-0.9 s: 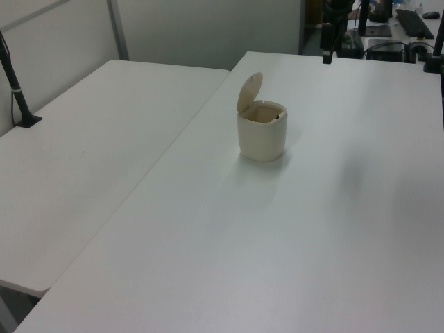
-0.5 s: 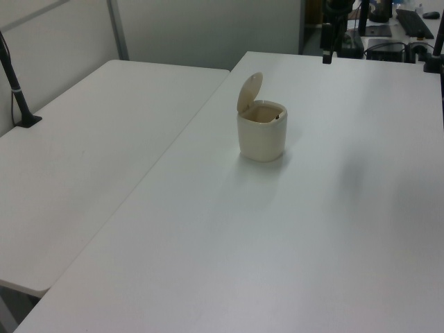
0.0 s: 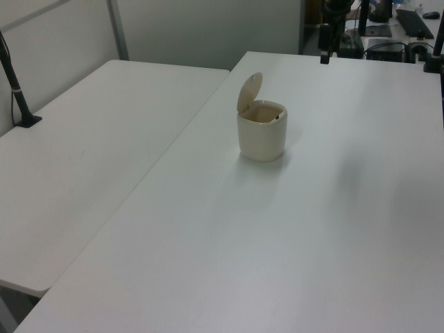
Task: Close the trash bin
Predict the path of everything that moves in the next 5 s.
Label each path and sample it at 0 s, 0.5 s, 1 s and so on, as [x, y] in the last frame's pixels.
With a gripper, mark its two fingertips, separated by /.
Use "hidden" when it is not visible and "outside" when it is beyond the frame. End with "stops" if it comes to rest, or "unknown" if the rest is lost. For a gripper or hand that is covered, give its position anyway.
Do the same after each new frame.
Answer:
cream trash bin lid: [250, 92] [250, 92] [250, 92] [250, 92] [256, 97] [261, 108] [264, 112] stops
gripper: [334, 52]/[324, 64] [299, 50]/[297, 52] [253, 51]/[253, 51] [240, 63]/[239, 63] [249, 91]/[248, 91] [265, 112]/[265, 112] [266, 113]/[266, 113] [267, 108]/[267, 108] [270, 114]/[270, 114] [270, 113]/[270, 114] [296, 89]/[290, 95]

